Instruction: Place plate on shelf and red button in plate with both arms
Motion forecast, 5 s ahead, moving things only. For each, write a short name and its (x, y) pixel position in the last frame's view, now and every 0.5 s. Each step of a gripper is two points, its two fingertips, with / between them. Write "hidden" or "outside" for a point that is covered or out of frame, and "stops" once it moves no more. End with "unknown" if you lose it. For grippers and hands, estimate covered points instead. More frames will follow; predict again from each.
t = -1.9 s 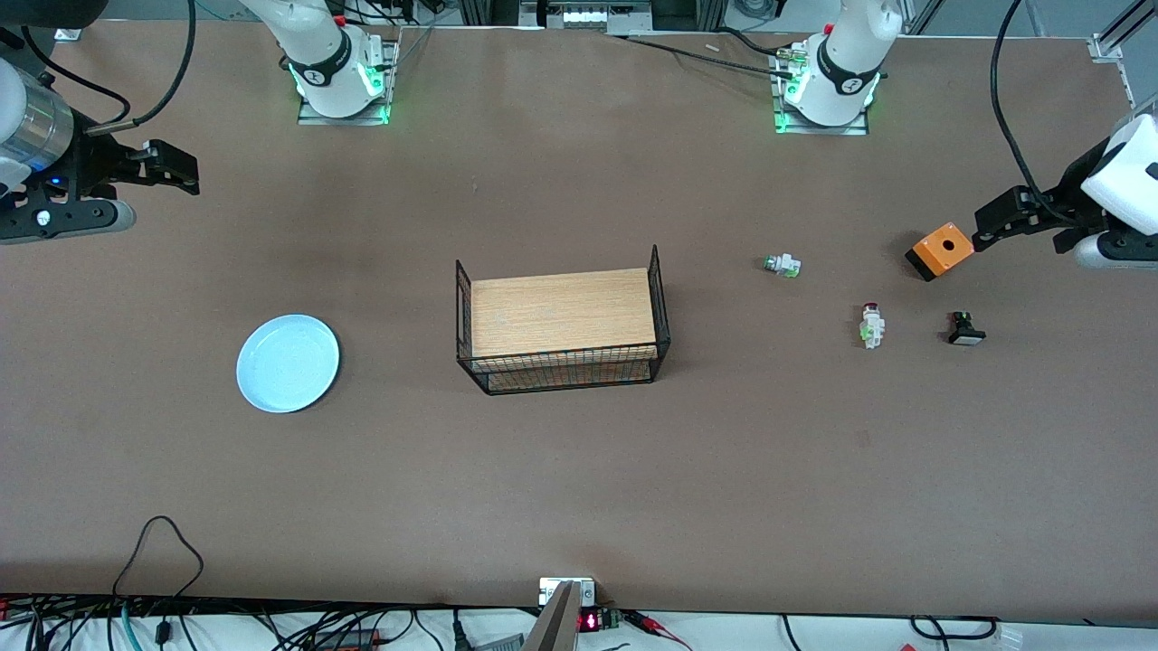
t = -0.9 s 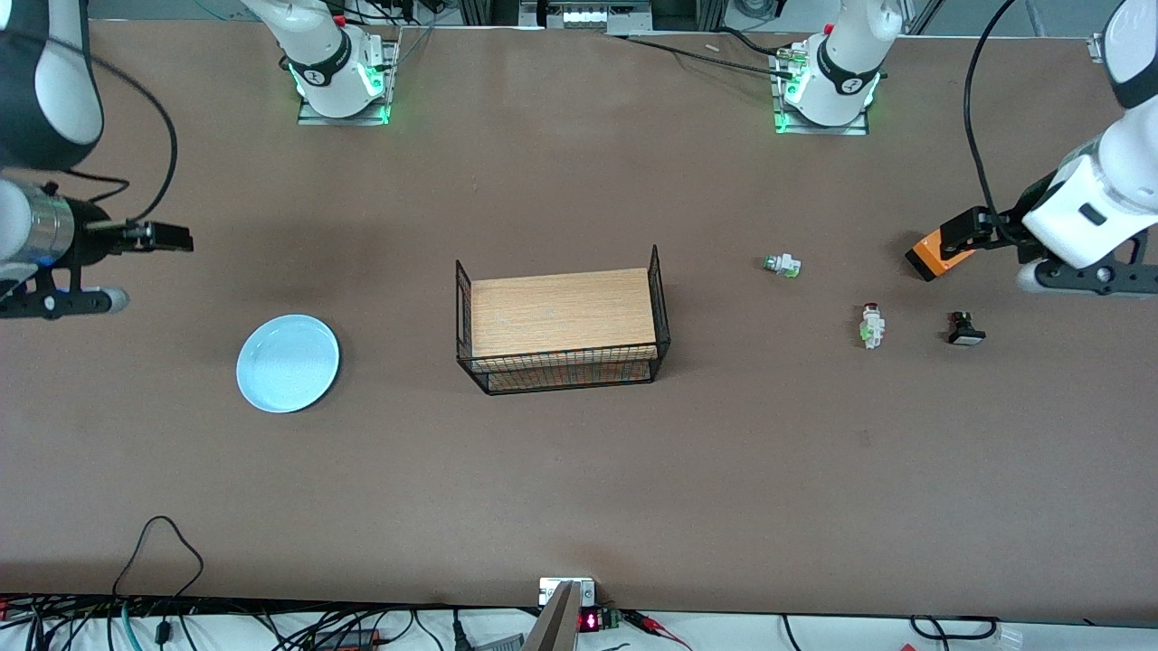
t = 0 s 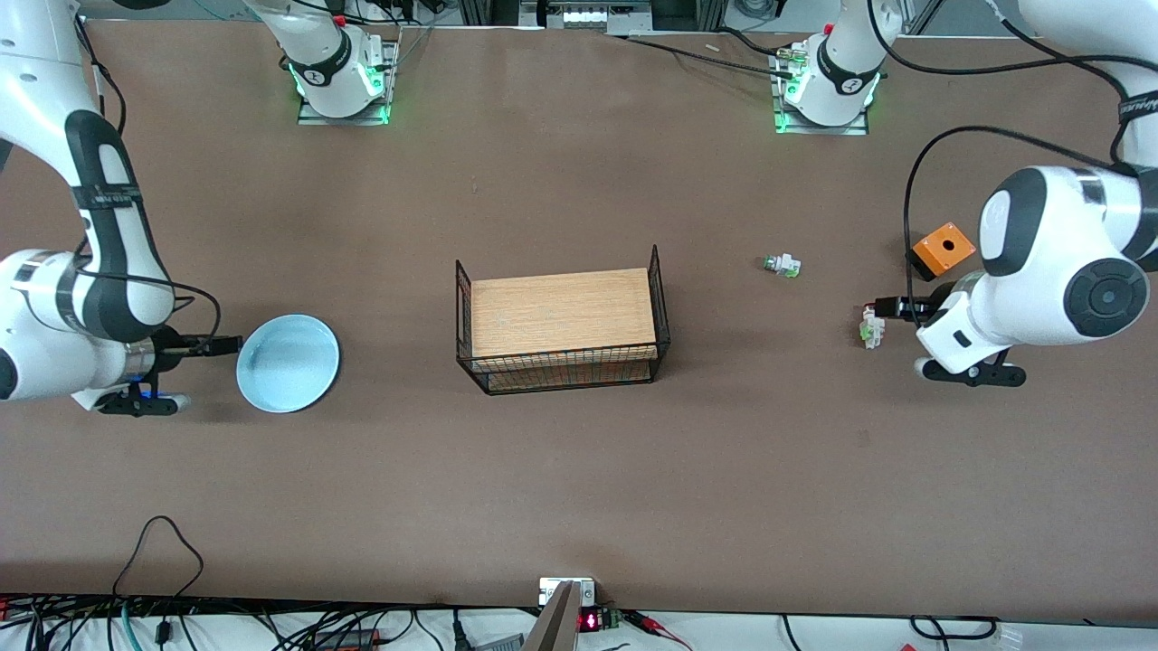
light blue plate: (288, 363) (288, 363) (288, 363) (289, 357) (271, 326) (240, 278) (241, 237) (334, 217) (469, 232) (524, 264) (548, 286)
red button with white-green body: (872, 325) (872, 325) (872, 325) (872, 327) (882, 324) (899, 319) (920, 309) (953, 286) stops
robot's left gripper: (882, 310)/(940, 314) (870, 324)/(921, 327) (857, 322)/(904, 325) (852, 325)/(898, 329) (851, 324)/(877, 326) (866, 326)/(883, 327) (909, 294)/(930, 296) (933, 275)/(957, 278) stops
robot's right gripper: (188, 339)/(235, 341) (206, 357)/(251, 358) (224, 358)/(248, 359) (236, 358)/(250, 358) (240, 329)/(241, 329) (177, 268)/(179, 269) (168, 209)/(169, 210) (271, 180)/(273, 181) (418, 193)/(419, 194) (477, 223)/(479, 224) (510, 249)/(512, 250)

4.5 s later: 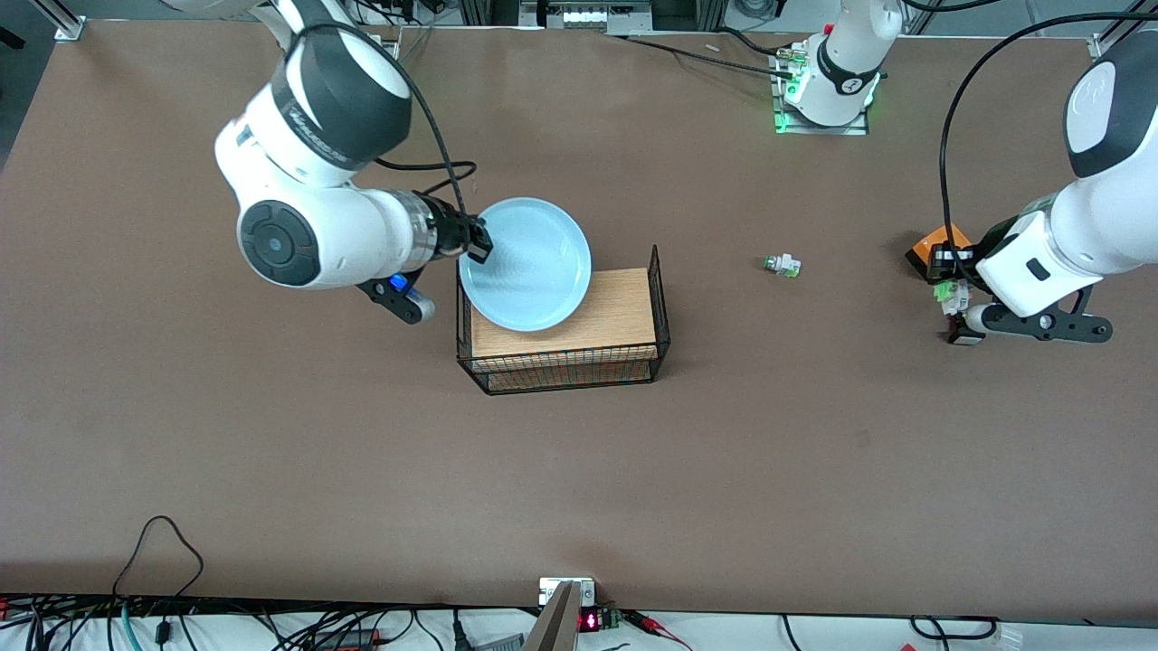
light blue plate: (525, 264) (548, 286) (561, 298) stops
red button with white-green body: (952, 289) (954, 289) (955, 290) (955, 291) (954, 284) (948, 259) (944, 240) hidden hidden hidden hidden
robot's left gripper: (930, 278)/(955, 281) (934, 279)/(958, 282) (936, 280)/(960, 282) (936, 280)/(960, 283) (933, 280)/(957, 283) (934, 275)/(959, 279) (901, 223)/(928, 229) (765, 196)/(790, 201) (652, 241)/(674, 245) (599, 280)/(620, 283) (564, 287)/(584, 289)
robot's right gripper: (477, 223)/(479, 224) (510, 249)/(512, 250) (526, 266)/(527, 267) (522, 269)/(525, 271) (508, 268)/(520, 275) (499, 280)/(542, 307) (469, 259)/(522, 283) (265, 250)/(337, 245) (165, 239)/(238, 233) (138, 186)/(209, 186) (136, 174)/(207, 175)

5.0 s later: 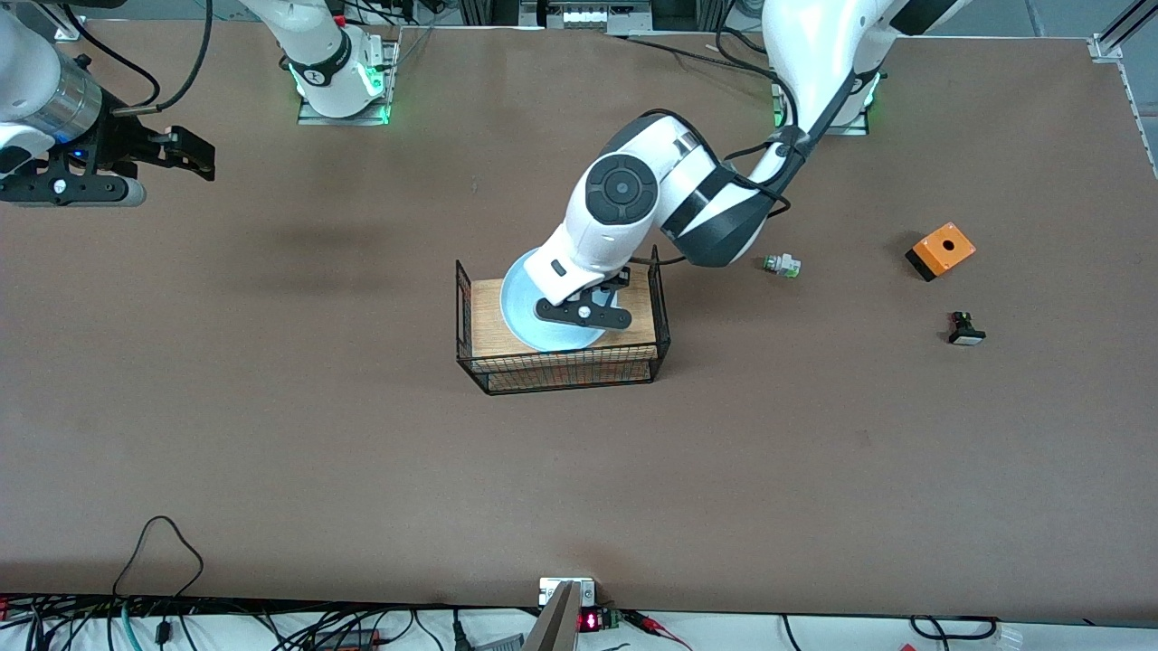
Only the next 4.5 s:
robot's left gripper: (562, 286)/(582, 289) (563, 293)/(583, 296) (537, 297)/(592, 305) (617, 296)/(683, 299) (803, 305)/(871, 294) (929, 305)/(998, 296) (995, 296)/(1069, 296) (980, 276)/(1053, 276) (988, 271)/(1061, 271) (989, 270)/(1063, 270)

